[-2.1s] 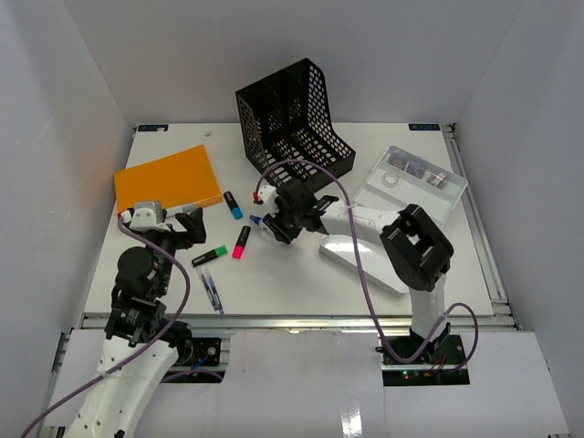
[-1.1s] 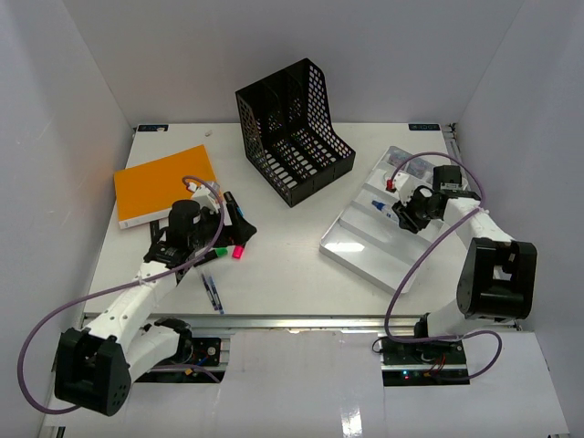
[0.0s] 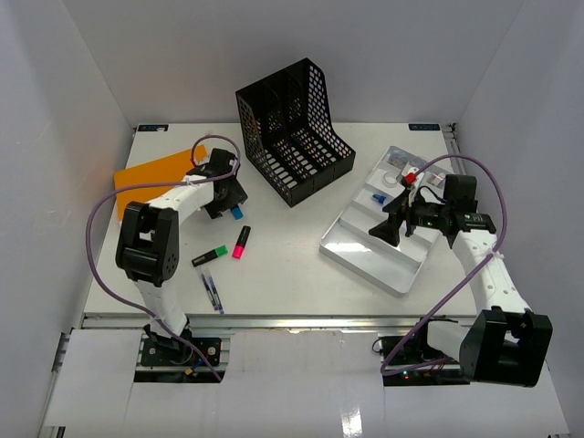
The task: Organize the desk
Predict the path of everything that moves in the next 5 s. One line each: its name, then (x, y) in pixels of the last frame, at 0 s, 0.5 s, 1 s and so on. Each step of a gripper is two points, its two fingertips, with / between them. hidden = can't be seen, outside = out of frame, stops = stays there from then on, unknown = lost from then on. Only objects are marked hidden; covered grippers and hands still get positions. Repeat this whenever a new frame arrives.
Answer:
blue highlighter: (233, 205) (229, 205) (242, 203) (293, 211) (320, 214) (336, 207) (356, 207) (384, 222) (382, 228) stops
robot's left gripper: (221, 214)/(240, 202) (224, 213)/(237, 206) (231, 210)/(240, 207) (291, 220)/(296, 220) (324, 219)/(328, 220) (331, 215)/(336, 216) (308, 204)/(327, 212) (245, 225)/(273, 232) (230, 234)/(254, 235) (237, 238)/(256, 238) (243, 240)/(250, 241)
robot's right gripper: (368, 230)/(381, 209) (369, 230)/(382, 208) (368, 231)/(382, 210) (351, 219)/(362, 209) (321, 205)/(336, 203) (324, 202)/(327, 201) (351, 195)/(355, 192) (376, 220)/(381, 216) (365, 225)/(381, 208) (368, 233)/(379, 215) (366, 234)/(375, 216)

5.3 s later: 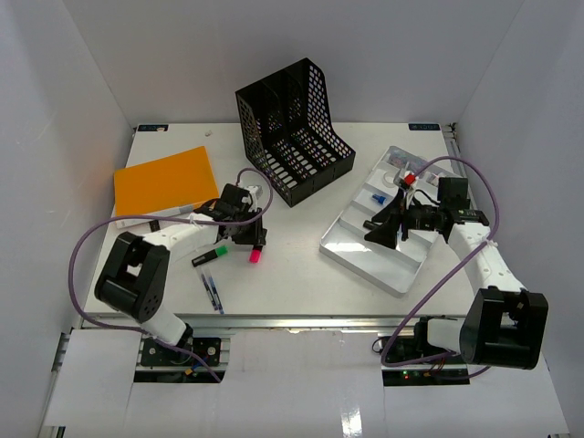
pink highlighter: (258, 245) (315, 243) (337, 239) (340, 239) (365, 220) (391, 205) (389, 232) (388, 241) stops
green highlighter: (209, 255) hidden hidden hidden hidden (209, 255) (209, 255) (209, 255) (209, 253) (207, 243) (208, 235)
robot's left gripper: (257, 242)/(264, 242) (315, 238)/(319, 238) (339, 236)/(343, 236) (339, 234)/(346, 234) (326, 223)/(343, 226) (241, 220)/(265, 215) (223, 246)/(241, 227) (210, 259)/(218, 237) (212, 261)/(219, 240) (210, 248)/(215, 231) (210, 242)/(217, 229)
robot's right gripper: (364, 236)/(371, 219) (334, 244)/(342, 237) (332, 221)/(338, 220) (332, 219)/(334, 219) (351, 205)/(354, 205) (379, 189)/(382, 188) (369, 226)/(385, 213) (359, 228)/(376, 207) (362, 232)/(377, 211) (370, 229)/(386, 208) (372, 228)/(387, 208)

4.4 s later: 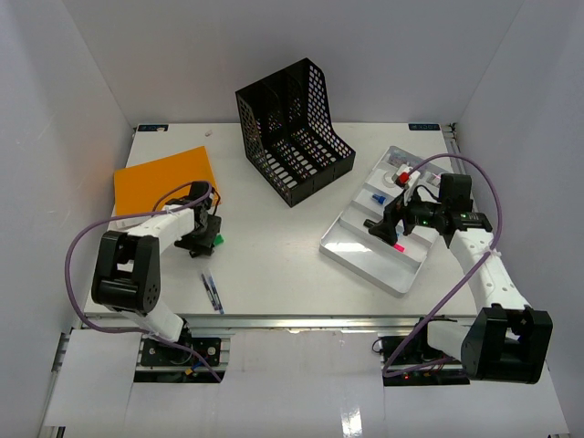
green highlighter: (207, 245) (208, 236) (220, 229) (275, 233) (327, 229) (341, 227) (367, 210) (387, 225) (378, 223) stops
robot's left gripper: (210, 251)/(216, 233) (209, 243)/(216, 229) (218, 233)/(223, 227) (269, 244)/(275, 241) (326, 236)/(330, 236) (340, 234)/(344, 234) (321, 224)/(338, 227) (215, 214)/(238, 204) (176, 237)/(200, 220) (147, 244)/(169, 230) (151, 226)/(164, 221)
robot's right gripper: (368, 229)/(384, 209) (372, 228)/(387, 208) (372, 228)/(387, 208) (365, 237)/(375, 221) (335, 223)/(350, 219) (335, 214)/(336, 214) (353, 200)/(356, 199) (376, 212)/(381, 208) (361, 224)/(377, 204) (354, 244)/(363, 219) (357, 241)/(367, 217)

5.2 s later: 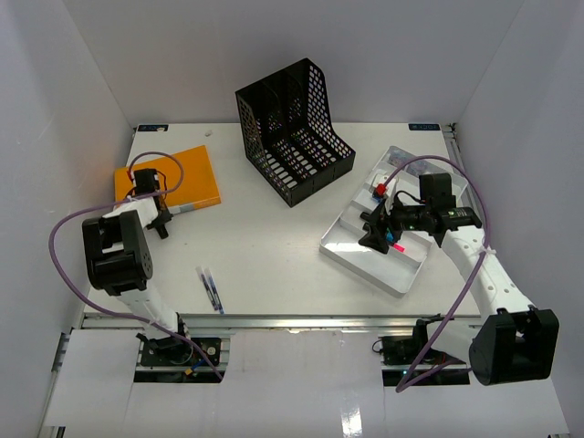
orange highlighter: (158, 224) (189, 229) (232, 236) (292, 237) (314, 223) (324, 217) (334, 216) (369, 219) (392, 232) (399, 241) (399, 241)
orange folder: (167, 184) (174, 192) (179, 198) stops
robot's left gripper: (155, 225)/(161, 222) (187, 238)/(193, 234) (227, 232)/(231, 228) (296, 234)/(299, 234) (315, 217)/(319, 220) (324, 213)/(330, 216) (314, 209)/(334, 218) (257, 222)/(281, 225) (221, 273)/(245, 259) (207, 299)/(228, 287) (210, 284)/(219, 278)
robot's right gripper: (358, 241)/(368, 218) (359, 248)/(369, 225) (352, 250)/(360, 232) (322, 209)/(334, 203) (318, 200)/(330, 202) (319, 204)/(322, 205) (322, 204)/(325, 204) (362, 207)/(366, 204) (378, 226)/(390, 214) (362, 228)/(379, 207) (367, 239)/(382, 220)

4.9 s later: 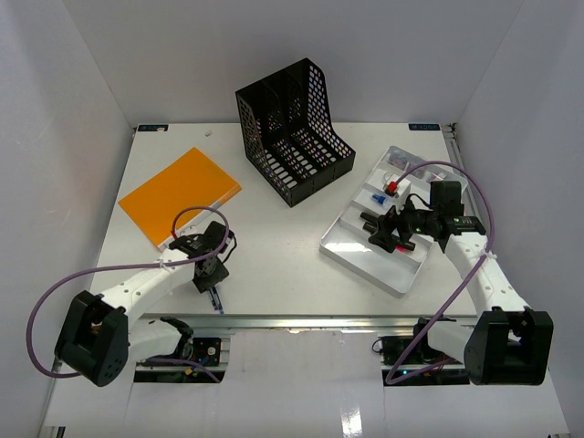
blue pen: (214, 291) (212, 292) (212, 292) (212, 292) (216, 290) (223, 287) (230, 284) (236, 280) (273, 268) (330, 253) (352, 244)
robot's left gripper: (208, 287)/(219, 280) (213, 283)/(222, 278) (210, 277)/(220, 271) (208, 283)/(219, 278) (209, 282)/(219, 277) (215, 281)/(225, 277) (224, 284)/(234, 279) (232, 281)/(235, 279) (260, 270)/(262, 269) (333, 247)/(334, 248) (356, 243)/(356, 245)
robot's right gripper: (368, 239)/(383, 220) (366, 239)/(380, 220) (366, 239)/(380, 220) (366, 239)/(380, 220) (366, 239)/(380, 219) (367, 239)/(381, 219) (367, 239)/(381, 219) (367, 239)/(381, 219) (367, 238)/(381, 219) (373, 236)/(388, 217) (379, 232)/(396, 214)

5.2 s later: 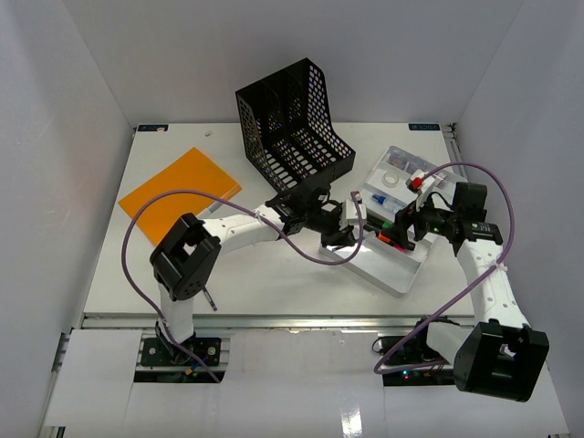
purple pen: (204, 289) (204, 289) (204, 289) (204, 289) (205, 289) (216, 285) (230, 282) (240, 279) (240, 279) (243, 278) (250, 275)
robot's left gripper: (355, 242)/(355, 244) (353, 235)/(354, 249) (286, 217)/(313, 226) (195, 281)/(214, 263) (195, 285)/(208, 272) (210, 279)/(217, 272) (242, 263)/(244, 262) (240, 250)/(251, 245) (232, 272)/(243, 270) (241, 269)/(244, 269) (262, 253)/(264, 252)
robot's right gripper: (381, 231)/(398, 213) (384, 230)/(401, 213) (383, 230)/(401, 212) (383, 230)/(400, 212) (383, 230)/(399, 212) (380, 235)/(394, 216) (338, 259)/(342, 236) (299, 270)/(304, 254) (281, 259)/(291, 242) (284, 254)/(293, 240) (288, 248)/(296, 239)

